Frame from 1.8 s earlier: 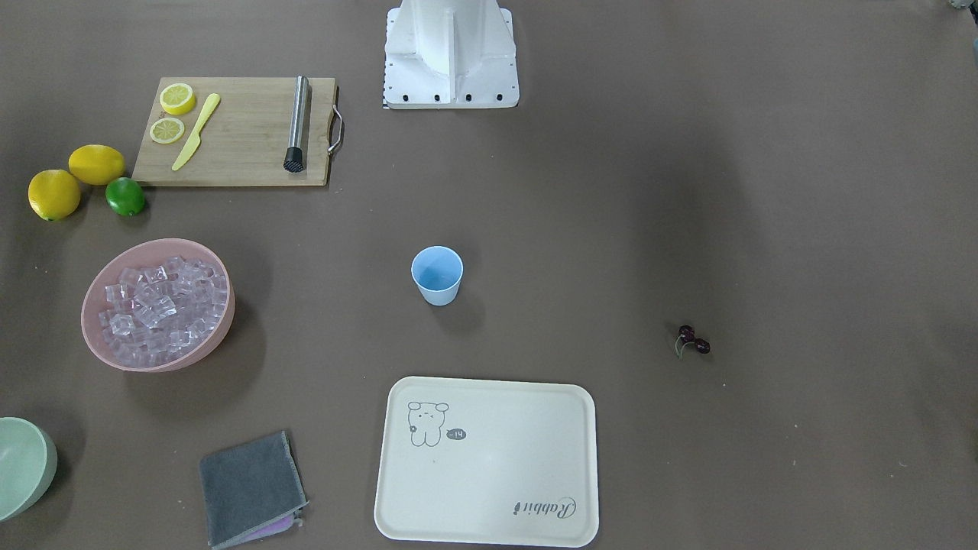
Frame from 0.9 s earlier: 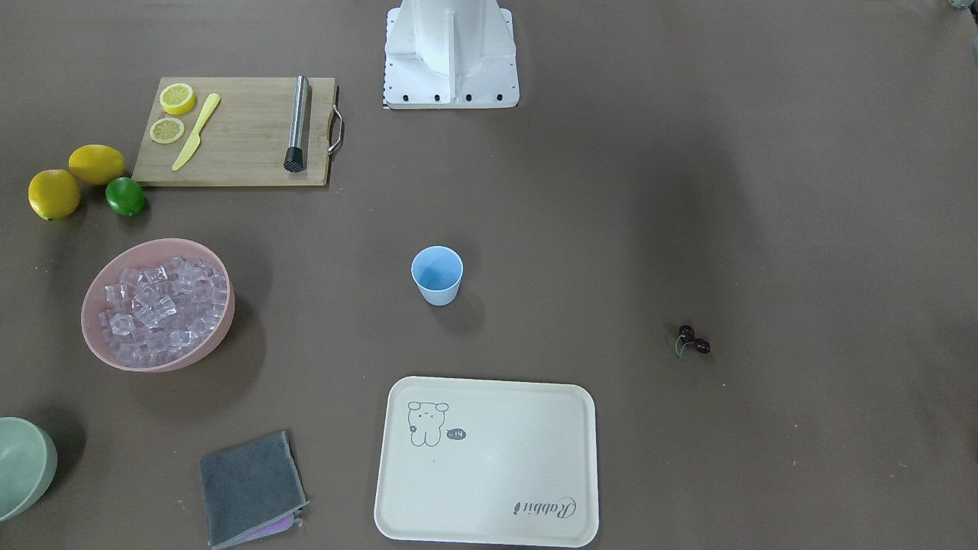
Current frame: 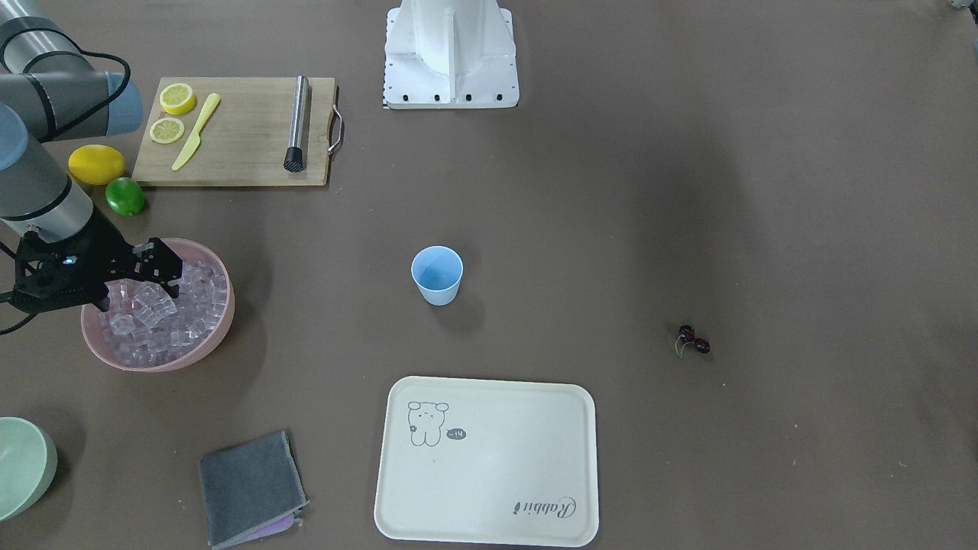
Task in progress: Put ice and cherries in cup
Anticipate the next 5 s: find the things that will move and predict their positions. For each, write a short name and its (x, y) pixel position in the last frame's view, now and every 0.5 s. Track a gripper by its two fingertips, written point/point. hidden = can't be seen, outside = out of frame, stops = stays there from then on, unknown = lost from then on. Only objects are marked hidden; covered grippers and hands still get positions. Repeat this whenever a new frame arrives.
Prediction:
clear ice cube: (153, 304) (153, 304) (153, 304) (153, 304) (154, 302) (155, 300) (156, 298) (159, 292) (249, 282) (342, 272) (374, 269)
robot's right gripper: (175, 295)/(111, 308) (191, 293)/(127, 306) (186, 298)/(123, 310) (187, 299)/(126, 310) (179, 303)/(139, 310) (170, 305)/(149, 309) (172, 303)/(153, 307) (176, 300)/(157, 303) (226, 297)/(205, 300) (355, 277)/(336, 279) (437, 261)/(420, 262)

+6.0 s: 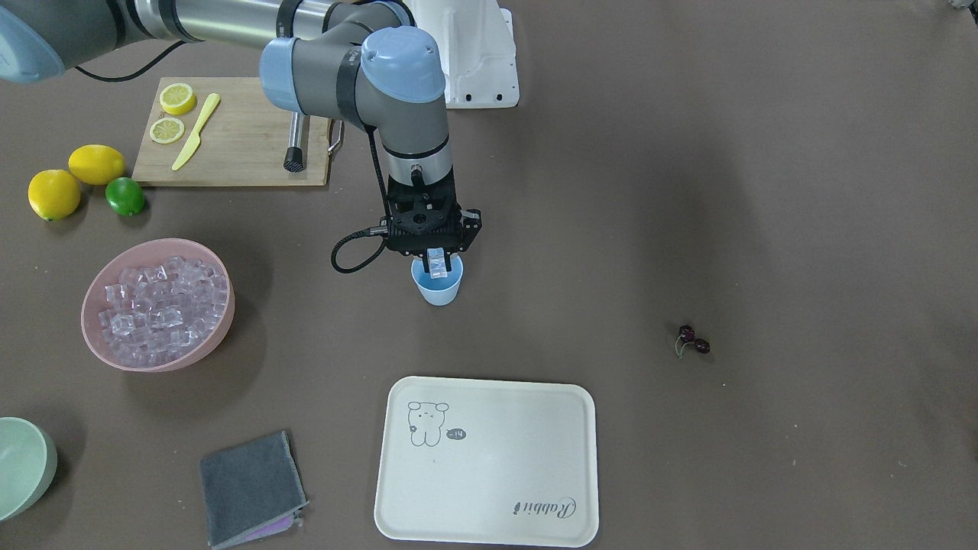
clear ice cube: (167, 316) (167, 316) (167, 316) (167, 316) (166, 317) (164, 317) (163, 318) (199, 307) (236, 296) (273, 285) (339, 277)
robot's right gripper: (448, 270)/(431, 271) (459, 270)/(416, 273) (394, 295)/(330, 302) (242, 293)/(177, 313) (205, 304)/(145, 328) (191, 310)/(135, 332) (183, 314)/(147, 328) (185, 315)/(160, 324) (183, 304)/(166, 310) (284, 283)/(266, 287) (419, 273)/(403, 274)

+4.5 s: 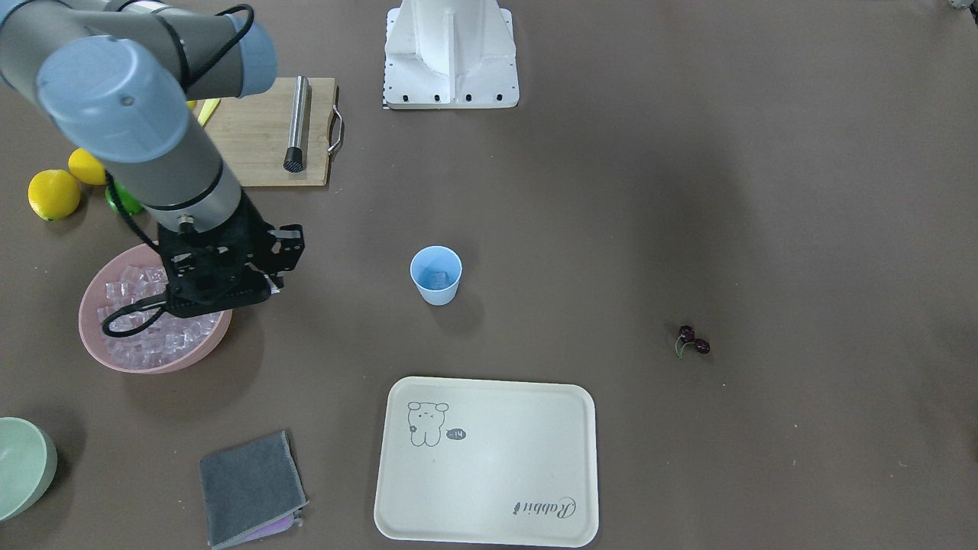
clear ice cube: (271, 286) (337, 278) (403, 269) (432, 269) (432, 276) stops
pair of dark cherries: (692, 341) (692, 341) (692, 341) (692, 341) (692, 341) (692, 341) (692, 341) (692, 341) (691, 342) (686, 341) (609, 316)
robot's left gripper: outside outside outside outside outside/(940, 271) (829, 337)/(765, 311) (748, 371)/(691, 348) (730, 365)/(677, 345) (716, 360)/(670, 342) (696, 354)/(671, 345) (667, 345)/(659, 342)
robot's right gripper: (278, 284)/(260, 288) (416, 273)/(400, 275) (441, 262)/(426, 263) (438, 267)/(421, 270) (451, 263)/(393, 270) (283, 266)/(209, 280) (66, 280)/outside outside outside outside outside

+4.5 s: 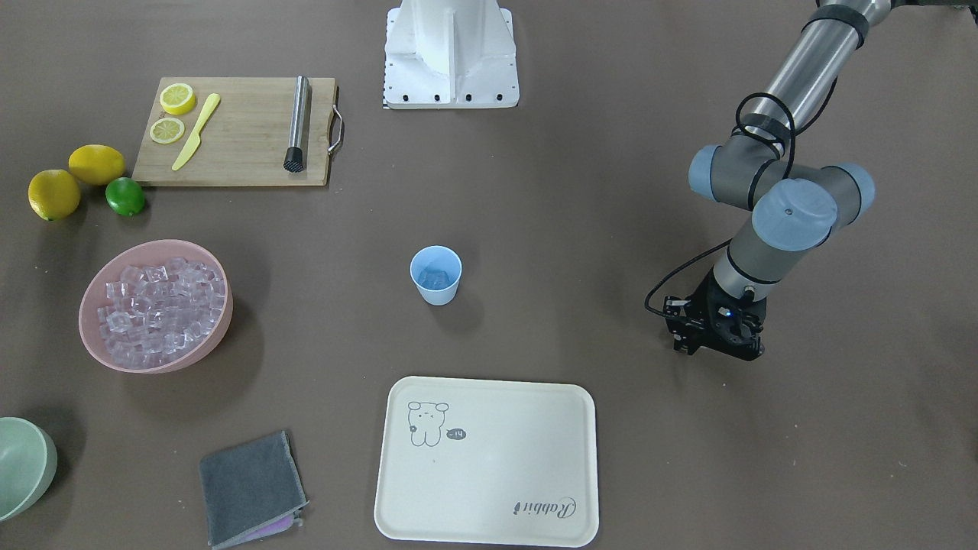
pair of dark cherries: (689, 342) (612, 317) (534, 292) (472, 272) (451, 265) (433, 261) (439, 270) (443, 278) stops
robot's left gripper: (697, 354)/(670, 344) (668, 346)/(661, 343) (570, 322)/(562, 319) (467, 278)/(462, 277) (436, 265)/(432, 264) (434, 269)/(430, 267) (449, 285)/(436, 280) (464, 289)/(428, 276) (627, 315)/(569, 300) (881, 307)/(820, 295) outside

